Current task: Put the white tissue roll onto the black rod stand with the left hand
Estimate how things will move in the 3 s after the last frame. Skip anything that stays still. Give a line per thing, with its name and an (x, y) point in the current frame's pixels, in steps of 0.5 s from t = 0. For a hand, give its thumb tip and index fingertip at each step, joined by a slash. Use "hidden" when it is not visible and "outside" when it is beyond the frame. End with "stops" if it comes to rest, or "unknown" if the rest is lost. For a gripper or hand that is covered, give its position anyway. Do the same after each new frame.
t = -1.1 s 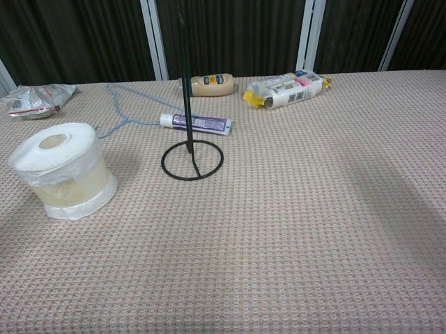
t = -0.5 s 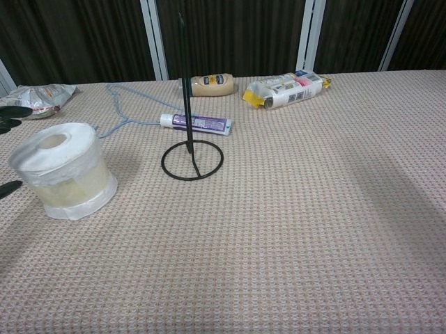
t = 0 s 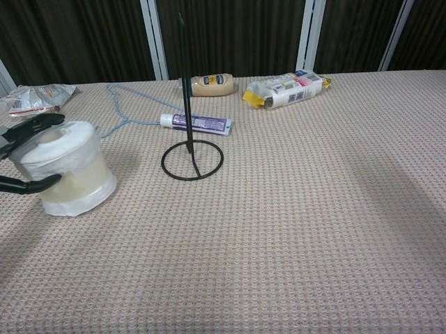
white tissue roll: (65, 168) (62, 126) (86, 41) (148, 0) (175, 3) (175, 10) (180, 87)
left robot hand: (61, 177)/(64, 118) (57, 127)/(57, 78) (49, 68)/(43, 13) outside outside outside outside

